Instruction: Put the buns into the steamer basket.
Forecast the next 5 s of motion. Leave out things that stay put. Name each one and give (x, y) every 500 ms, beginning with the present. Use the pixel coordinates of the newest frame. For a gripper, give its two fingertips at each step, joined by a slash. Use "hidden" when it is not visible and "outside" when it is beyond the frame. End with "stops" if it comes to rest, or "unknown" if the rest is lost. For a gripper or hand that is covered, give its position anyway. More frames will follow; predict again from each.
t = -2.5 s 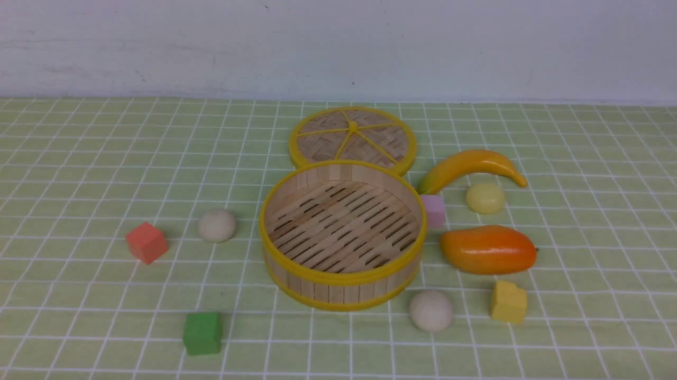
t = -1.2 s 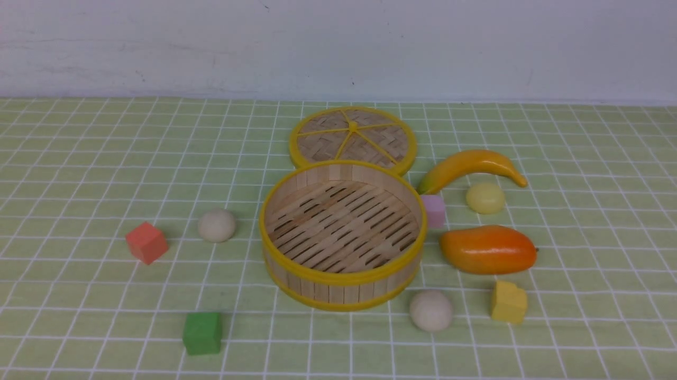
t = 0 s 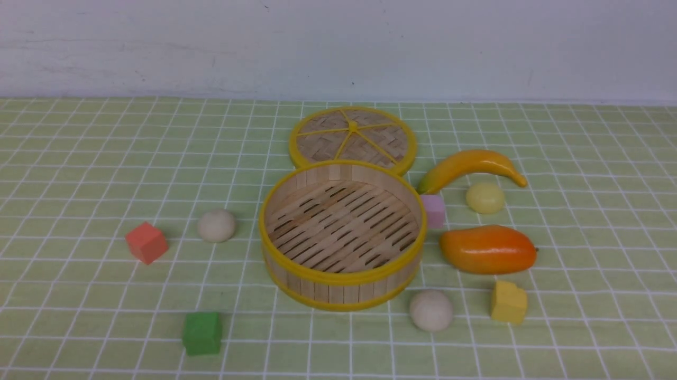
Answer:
robot's left gripper: outside outside outside (62, 201)/(83, 187) (102, 181)/(123, 168) (139, 179)/(160, 170) (203, 189)/(223, 186) (215, 206)/(234, 203) (216, 210)/(233, 208) (219, 203)/(219, 203) (209, 142)/(209, 142)

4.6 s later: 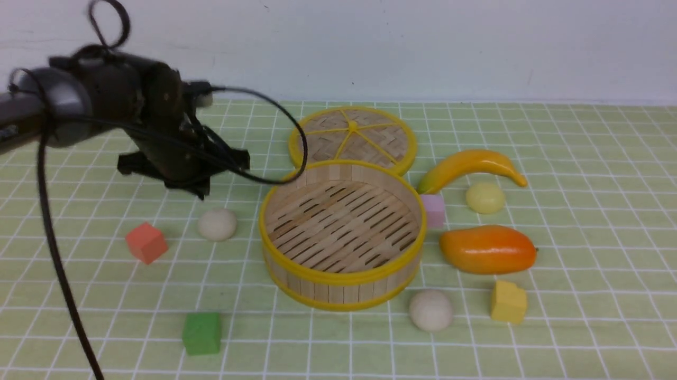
white bun: (217, 225) (217, 225) (217, 225) (219, 218) (244, 191) (305, 233) (295, 241) stops
robot's left gripper: (216, 180)/(216, 180) (211, 158)/(215, 157) (214, 200)/(234, 197) (225, 215)/(227, 215) (265, 158)/(265, 158) (316, 211)/(319, 211) (278, 193)/(304, 195) (50, 20)/(77, 18) outside outside outside

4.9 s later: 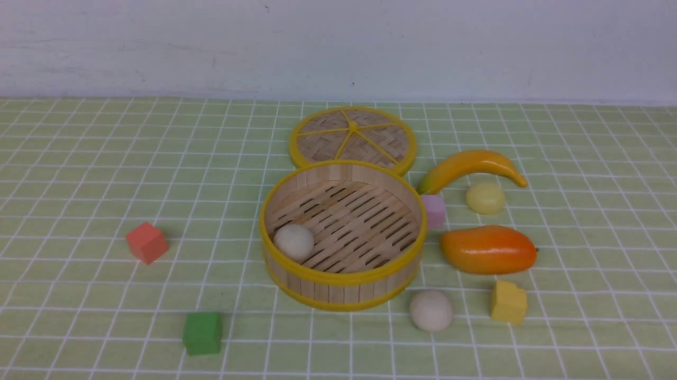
robot's right gripper: outside outside outside outside outside outside outside outside (626, 224)/(651, 227) (505, 181)/(524, 181) (488, 175)/(506, 175)

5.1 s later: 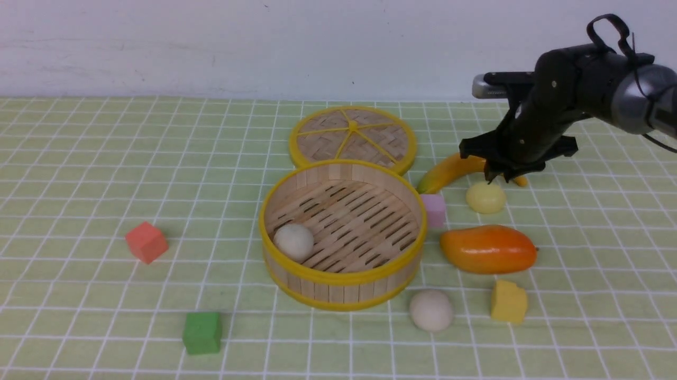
yellow bun: (486, 197) (486, 198) (485, 178) (446, 171) (373, 195) (338, 204) stops
white bun: (432, 310) (432, 310) (432, 310) (432, 310) (432, 310) (432, 310) (432, 310) (432, 310) (433, 297) (420, 225) (377, 226)
robot's right gripper: (486, 175)/(504, 175) (479, 195)/(496, 194) (490, 185)/(491, 185) (416, 136)/(417, 136) (339, 193)/(342, 193) (352, 143)/(388, 139) (431, 244)/(473, 227) (418, 308)/(444, 294) (438, 303)/(440, 302) (421, 199)/(423, 198) (376, 229)/(381, 228)

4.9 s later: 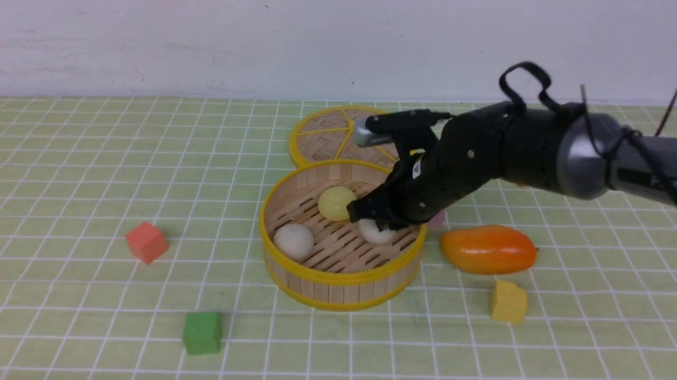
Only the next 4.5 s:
robot's right gripper: (377, 219)/(381, 218) (385, 218)/(415, 212) (530, 197)/(554, 191) (655, 354)/(655, 354) outside outside outside stops

